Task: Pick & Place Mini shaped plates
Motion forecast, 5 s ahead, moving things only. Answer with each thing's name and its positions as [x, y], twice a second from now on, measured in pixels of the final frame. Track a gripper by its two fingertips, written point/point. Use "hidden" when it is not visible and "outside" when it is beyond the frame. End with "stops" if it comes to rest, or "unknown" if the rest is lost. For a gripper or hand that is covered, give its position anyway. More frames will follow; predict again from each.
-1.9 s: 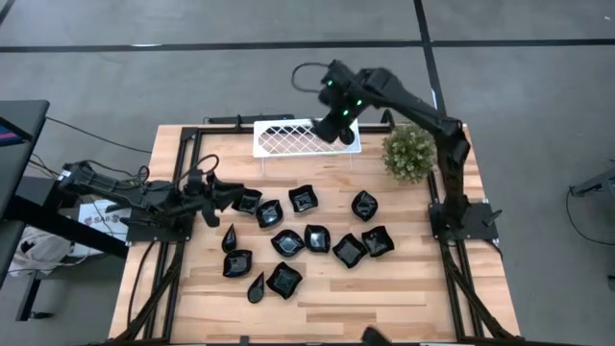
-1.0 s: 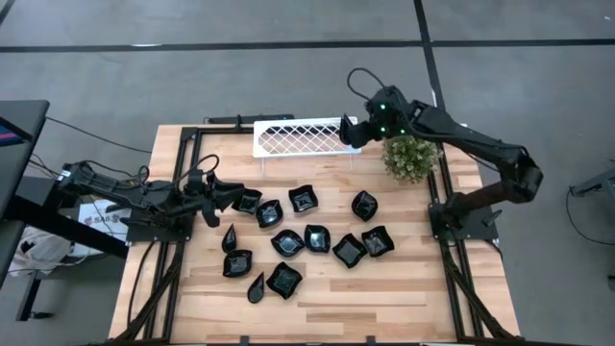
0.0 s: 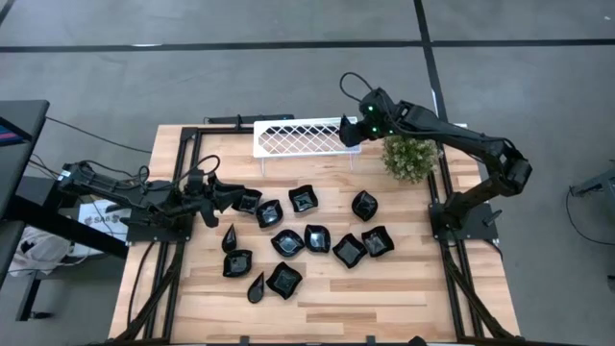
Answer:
robot's left gripper: [244, 187]/[244, 191] [244, 187]/[244, 191] [244, 187]/[244, 191] [244, 187]/[244, 191] [245, 207]/[243, 211] [244, 231]/[243, 234] [227, 243]/[227, 243] [228, 234]/[230, 236] [222, 234]/[227, 238] [225, 235]/[229, 239] [227, 236]/[228, 237]
robot's right gripper: [351, 132]/[351, 132] [352, 131]/[353, 130] [353, 129]/[354, 129] [351, 127]/[353, 126] [339, 123]/[341, 122] [324, 156]/[325, 154] [324, 180]/[324, 178] stops

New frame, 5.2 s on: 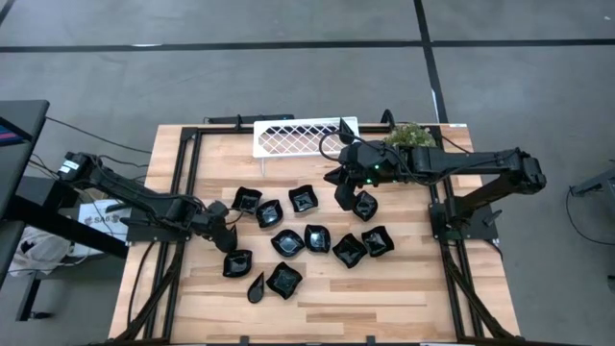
black teardrop dish: [231, 240] [235, 234] [246, 213] [253, 201] [254, 198] [254, 197] [254, 198] [255, 199] [255, 199] [252, 192] [249, 181]
robot's left gripper: [228, 236]/[228, 236] [232, 231]/[232, 232] [247, 208]/[247, 208] [250, 197]/[250, 198] [250, 194]/[250, 194] [249, 192]/[249, 192] [249, 193]/[250, 193] [250, 196]/[250, 197] [251, 199]/[251, 199] [247, 191]/[247, 191] [249, 176]/[249, 176]
robot's right gripper: [323, 179]/[324, 177] [324, 177]/[324, 175] [306, 175]/[307, 175] [268, 202]/[269, 200] [258, 214]/[261, 205] [259, 209]/[264, 201] [259, 207]/[265, 199] [259, 209]/[264, 201] [257, 208]/[261, 201] [257, 211]/[260, 203] [262, 182]/[266, 174]

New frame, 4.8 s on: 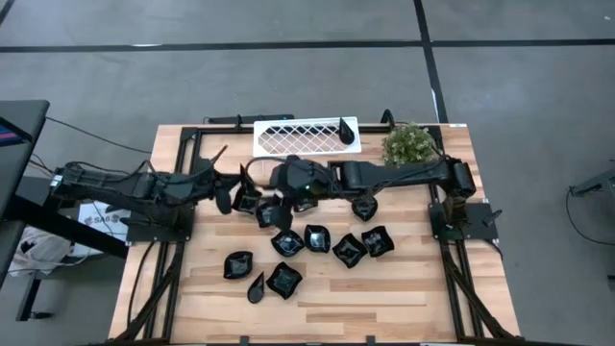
black teardrop dish: [247, 181] [252, 183] [257, 185] [258, 185] [258, 185] [259, 186] [259, 186] [260, 185] [265, 179] [295, 156] [337, 132]
robot's left gripper: [243, 175]/[243, 175] [254, 181]/[254, 181] [253, 180]/[253, 180] [254, 180]/[254, 181] [256, 183]/[256, 183] [256, 182]/[257, 183] [257, 184]/[258, 184] [256, 185]/[257, 186] [250, 180]/[251, 183] [246, 178]/[248, 181] [244, 174]/[245, 177]
robot's right gripper: [260, 201]/[262, 192] [262, 179]/[266, 172] [260, 186]/[264, 179] [257, 199]/[265, 184] [258, 191]/[265, 181] [260, 188]/[263, 184] [263, 186]/[263, 186] [262, 186]/[262, 186] [264, 180]/[264, 180] [298, 151]/[298, 151] [339, 129]/[339, 129]

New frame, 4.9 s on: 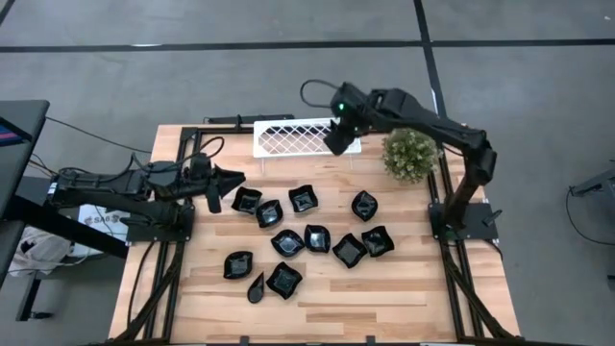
robot's right gripper: [339, 131]/[339, 131] [343, 128]/[343, 128] [346, 128]/[346, 128] [345, 130]/[345, 130] [344, 129]/[345, 129] [345, 129]/[345, 129] [346, 127]/[346, 127] [344, 128]/[346, 127] [344, 128]/[347, 126] [351, 116]/[354, 115] [349, 124]/[352, 122]

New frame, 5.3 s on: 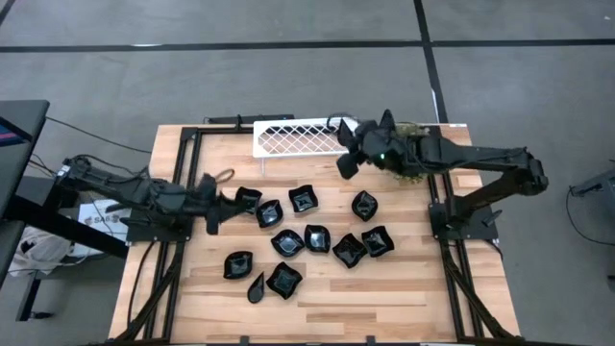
robot's left gripper: [246, 208]/[247, 211] [246, 231]/[246, 233] [260, 253]/[261, 256] [257, 299]/[257, 301] [265, 294]/[265, 295] [254, 332]/[254, 335] [260, 323]/[259, 327] [257, 319]/[256, 323] [252, 303]/[251, 309] [264, 289]/[265, 293] [253, 303]/[256, 306]
robot's right gripper: [343, 141]/[347, 138] [328, 178]/[331, 175] [336, 203]/[338, 198] [350, 216]/[351, 211] [352, 230]/[353, 225] [351, 239]/[352, 234] [352, 246]/[353, 241] [353, 248]/[354, 243] [355, 247]/[355, 241] stops

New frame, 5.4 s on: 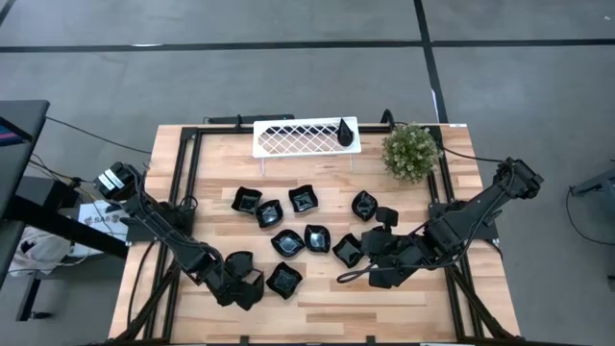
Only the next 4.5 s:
robot's left gripper: [248, 294]/[250, 296] [252, 289]/[254, 291] [252, 287]/[256, 289] [248, 293]/[252, 296] [246, 292]/[250, 294] [250, 287]/[253, 289] [251, 285]/[254, 287] stops

